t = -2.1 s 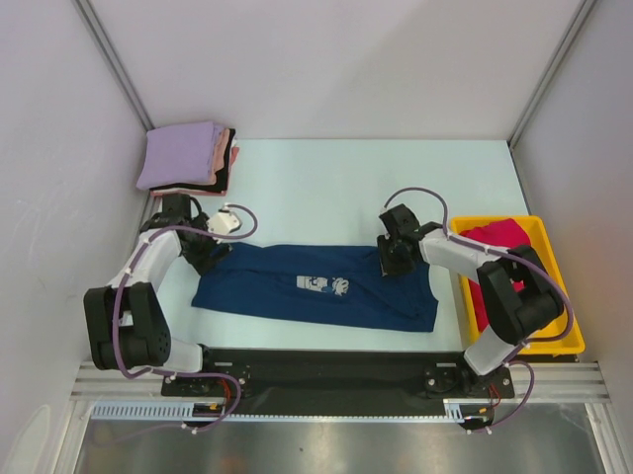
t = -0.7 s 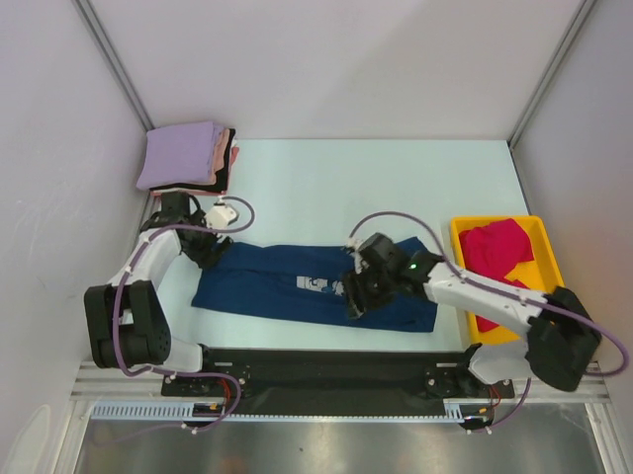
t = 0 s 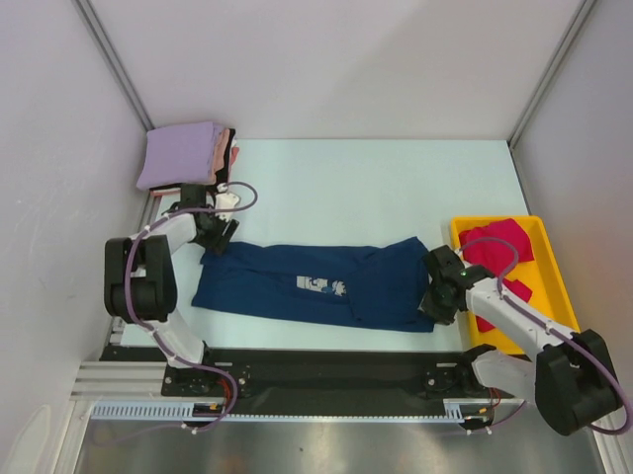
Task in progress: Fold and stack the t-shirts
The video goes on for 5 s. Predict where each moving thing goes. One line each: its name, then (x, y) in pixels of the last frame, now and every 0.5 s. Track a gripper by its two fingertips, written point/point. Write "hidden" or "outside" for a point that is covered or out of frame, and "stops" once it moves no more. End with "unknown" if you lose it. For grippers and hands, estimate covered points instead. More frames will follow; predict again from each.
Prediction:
navy blue t-shirt: (320, 284) (320, 283) (314, 274) (327, 254) (332, 245) (332, 245) (332, 245) (340, 245) stops
robot's left gripper: (206, 240)/(224, 250) (217, 269)/(219, 271) (233, 294)/(236, 298) (273, 300)/(276, 307) (288, 303)/(295, 319) (267, 280)/(279, 297) (289, 304)/(295, 315) (317, 312)/(322, 324) (280, 299)/(280, 320) (299, 303)/(286, 328) (297, 315)/(283, 339)
robot's right gripper: (423, 314)/(433, 319) (424, 300)/(424, 300) (398, 224)/(398, 224) (376, 175)/(376, 175) (380, 156)/(392, 160) (398, 158)/(407, 163) (387, 175)/(387, 175) (377, 153)/(382, 160) (411, 166)/(423, 176) (366, 310)/(380, 313) (362, 336)/(362, 336)

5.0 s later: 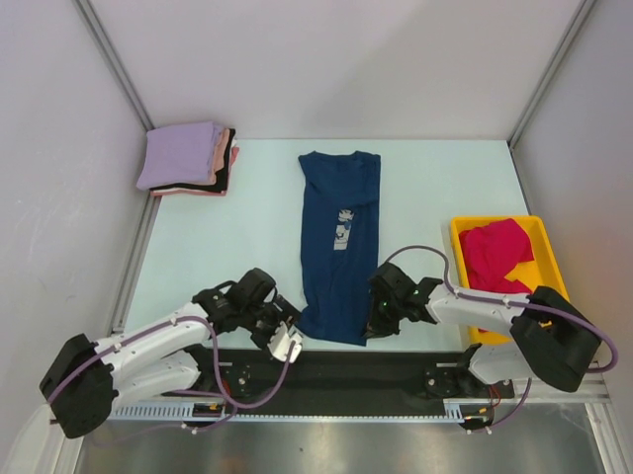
navy blue t-shirt: (340, 245) (342, 251) (342, 252) (342, 241) (342, 222) (342, 215) stops
robot's left gripper: (298, 316)/(284, 340) (312, 327)/(299, 351) (312, 335)/(309, 341) (319, 305)/(319, 305) (317, 240)/(317, 240) (316, 224)/(316, 224) (311, 207)/(316, 212) (290, 187)/(301, 194) (316, 216)/(323, 224) (297, 179)/(309, 186) (318, 241)/(321, 261)
robot's right gripper: (363, 336)/(363, 336) (373, 342)/(379, 344) (379, 348)/(380, 348) (374, 298)/(374, 298) (371, 231)/(371, 231) (373, 216)/(373, 216) (375, 207)/(383, 211) (382, 207)/(386, 208) (352, 216)/(354, 217) (365, 190)/(371, 194) (376, 233)/(396, 239)

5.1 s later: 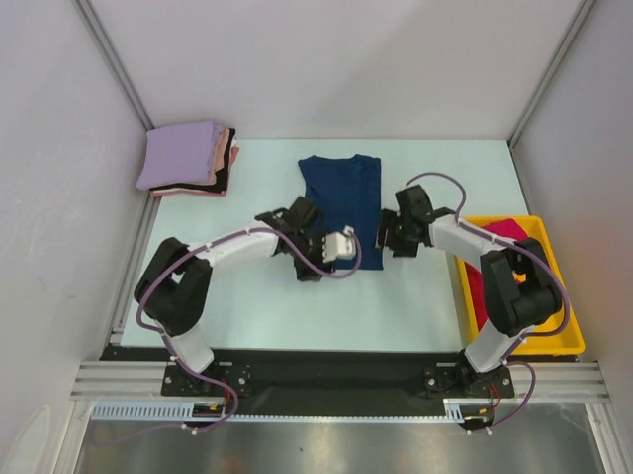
navy blue t-shirt: (342, 212) (342, 212) (342, 212) (344, 218) (350, 236) (353, 244) (353, 244) (347, 256) (346, 243) (347, 235) (347, 232)
robot's left gripper: (318, 258)/(319, 279) (313, 260)/(313, 281) (317, 256)/(317, 256) (305, 271)/(305, 271) (293, 278)/(295, 299) (315, 280)/(313, 304) (312, 295)/(312, 295) (304, 302)/(304, 302) (308, 226)/(308, 226) (314, 205)/(314, 205) (297, 191)/(312, 201)
robot's right gripper: (375, 248)/(394, 253) (375, 262)/(383, 265) (378, 265)/(378, 265) (376, 270)/(376, 270) (376, 297)/(376, 297) (380, 305)/(380, 305) (381, 305)/(381, 305) (384, 307)/(384, 307) (389, 237)/(389, 237) (390, 213)/(390, 213) (392, 199)/(404, 206)

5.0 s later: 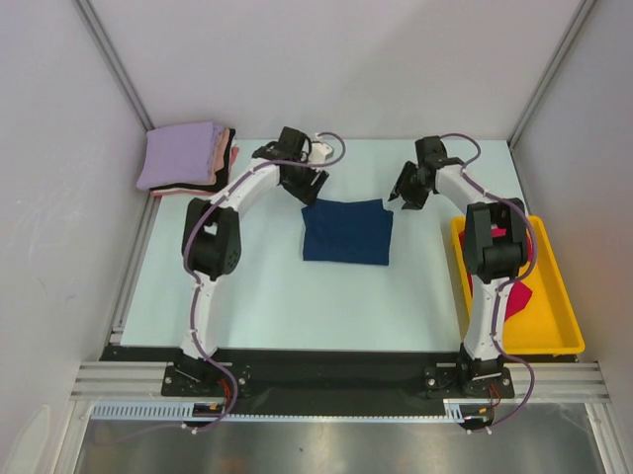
navy blue t-shirt: (347, 232) (347, 232) (347, 232) (350, 232) (307, 215) (249, 182) (226, 163) (215, 153) (203, 146) (194, 145) (192, 146)
robot's left gripper: (299, 191)/(313, 202) (299, 210)/(321, 212) (314, 215)/(330, 213) (329, 218)/(329, 218) (286, 198)/(286, 198) (229, 144)/(229, 144) (208, 129)/(208, 129) (185, 122)/(185, 122) (169, 116)/(169, 116) (159, 123)/(162, 124) (145, 112)/(171, 125)
robot's right gripper: (391, 200)/(403, 207) (389, 223)/(402, 230) (392, 224)/(406, 231) (395, 222)/(409, 230) (403, 220)/(416, 228) (406, 220)/(420, 227) (409, 221)/(423, 229) stops

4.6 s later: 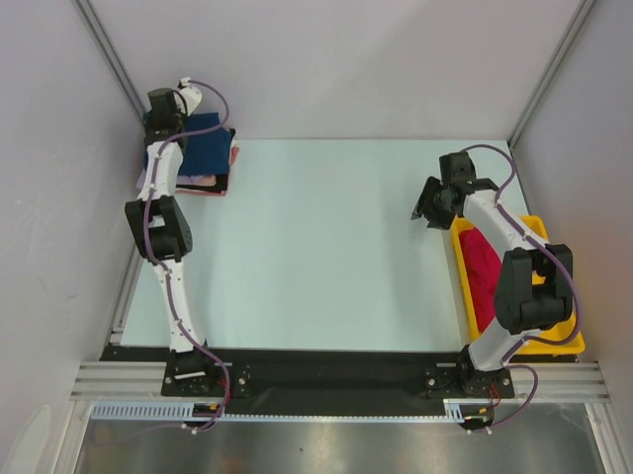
robot's left gripper: (153, 119)/(166, 126) (152, 116)/(178, 128) (208, 102)/(234, 113) (211, 130)/(223, 134) (219, 126)/(219, 126) (229, 120)/(233, 122) (230, 131)/(254, 142) (223, 147)/(251, 159) (142, 151)/(170, 144) (141, 162)/(166, 153) (152, 165)/(164, 161)
robot's right gripper: (414, 217)/(429, 224) (411, 219)/(426, 226) (409, 224)/(423, 231) (411, 228)/(426, 234) (411, 228)/(425, 234) (411, 228)/(426, 234) (411, 228)/(426, 234) (413, 229)/(428, 235) (406, 230)/(421, 236) (405, 223)/(421, 228) (404, 223)/(420, 228)

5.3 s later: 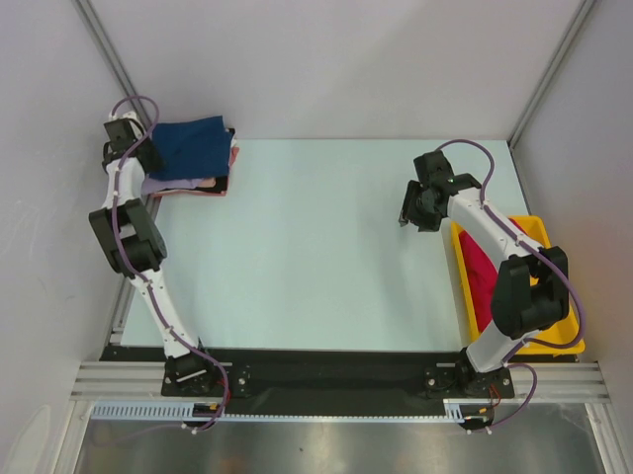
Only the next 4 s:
navy blue t-shirt: (189, 148) (180, 149) (177, 155) stops
robot's left gripper: (157, 166)/(160, 165) (141, 153)/(141, 153) (120, 170)/(147, 163) (140, 172)/(169, 171) (165, 159)/(194, 163) (185, 166)/(213, 174) (209, 165)/(239, 179) (207, 250)/(235, 264) (202, 260)/(232, 275)
robot's right gripper: (403, 224)/(419, 228) (403, 223)/(419, 227) (403, 223)/(420, 227) (402, 222)/(418, 226) (403, 222)/(419, 227) (404, 222)/(420, 227) (417, 221)/(433, 227) (418, 236)/(435, 242) (417, 251)/(435, 257)

